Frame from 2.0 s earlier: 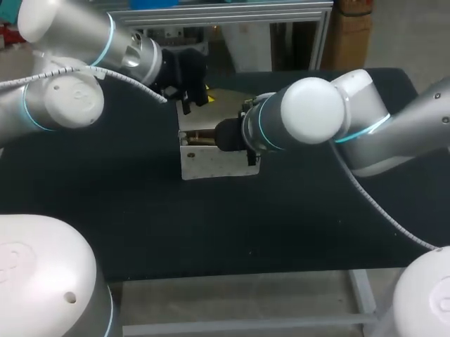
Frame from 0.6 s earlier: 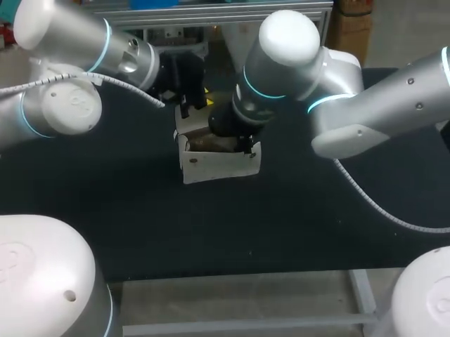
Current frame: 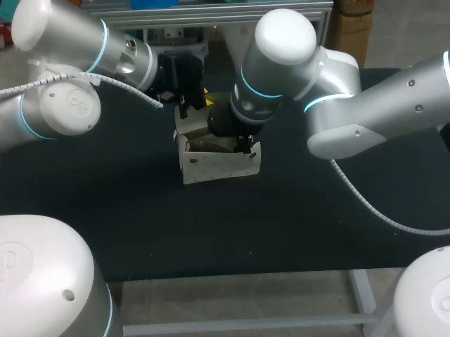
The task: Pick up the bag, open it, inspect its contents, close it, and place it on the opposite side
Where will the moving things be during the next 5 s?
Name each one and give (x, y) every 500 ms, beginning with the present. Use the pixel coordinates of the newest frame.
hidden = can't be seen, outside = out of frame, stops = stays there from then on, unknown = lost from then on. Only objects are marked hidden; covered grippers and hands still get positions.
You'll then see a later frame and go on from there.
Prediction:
white handbag: (218, 140) (218, 140) (218, 140) (218, 139) (219, 138) (221, 140) (221, 143) (221, 144) (222, 153) (224, 159) (224, 159)
robot's left gripper: (207, 99) (208, 98) (207, 98) (207, 98) (209, 98) (212, 98) (211, 106) (214, 108) (216, 119) (217, 126) (219, 126)
robot's right gripper: (235, 139) (235, 139) (234, 138) (234, 136) (234, 122) (245, 122) (258, 136) (259, 145) (255, 155) (250, 164) (254, 175)

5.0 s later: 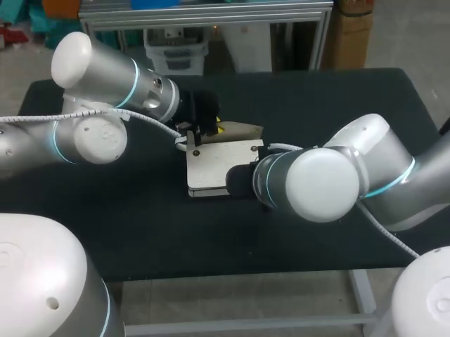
white handbag: (224, 159) (225, 159) (225, 158) (225, 156) (226, 151) (226, 151) (226, 160) (226, 166) (226, 168) (226, 170) (226, 165)
robot's left gripper: (219, 126) (219, 125) (219, 125) (220, 126) (221, 120) (221, 123) (221, 130) (221, 143) (219, 152) (221, 163) (216, 147)
robot's right gripper: (254, 175) (257, 178) (254, 175) (251, 173) (252, 167) (252, 167) (251, 171) stops

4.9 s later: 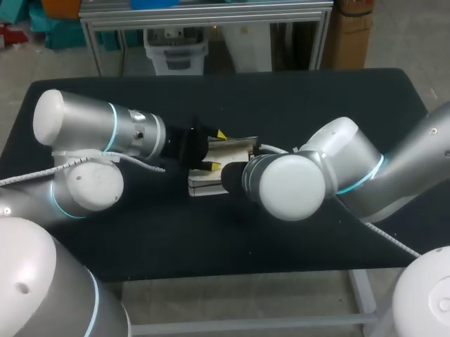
robot's left gripper: (218, 150) (215, 146) (216, 160) (219, 161) (217, 156) (214, 144) (219, 164) (218, 157) (212, 154) (212, 164) (212, 158)

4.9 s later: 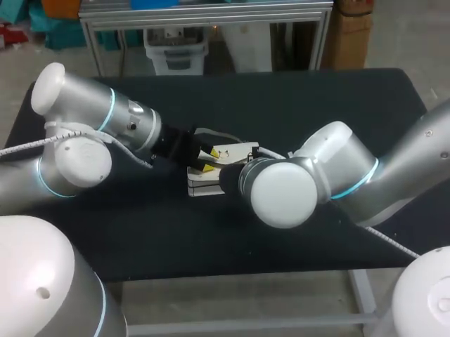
robot's left gripper: (212, 160) (209, 151) (204, 146) (199, 139) (186, 132) (180, 127) (184, 126) (181, 134) (186, 135) (185, 139) (180, 143)
robot's right gripper: (251, 172) (251, 172) (250, 171) (249, 163) (267, 144) (276, 135) (284, 137) (292, 142) (291, 142) (288, 150) (287, 150)

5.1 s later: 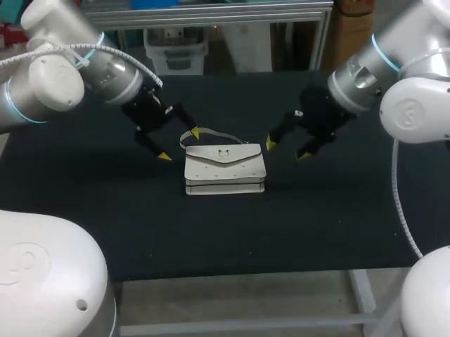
robot's left gripper: (180, 144) (185, 152) (187, 155) (189, 156) (191, 157) (191, 160) (191, 157) (190, 154) (193, 153) (192, 155) (189, 154)
robot's right gripper: (287, 150) (280, 151) (267, 154) (262, 154) (258, 155) (258, 156) (257, 156) (258, 153) (258, 152) (257, 153) (261, 147)

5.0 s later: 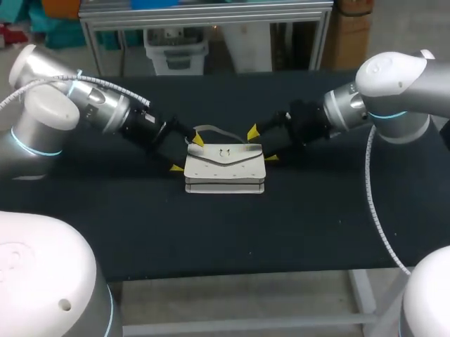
white handbag: (224, 165) (227, 165) (229, 164) (228, 163) (221, 159) (210, 153) (191, 145) (160, 133) (147, 127) (134, 120) (115, 112)
robot's left gripper: (189, 154) (190, 161) (195, 165) (195, 163) (192, 160) (188, 158) (159, 147) (127, 135) (115, 127) (110, 121) (78, 110)
robot's right gripper: (261, 147) (277, 142) (301, 139) (312, 140) (313, 138) (319, 131) (347, 117) (369, 100) (373, 97) (373, 96) (378, 93)

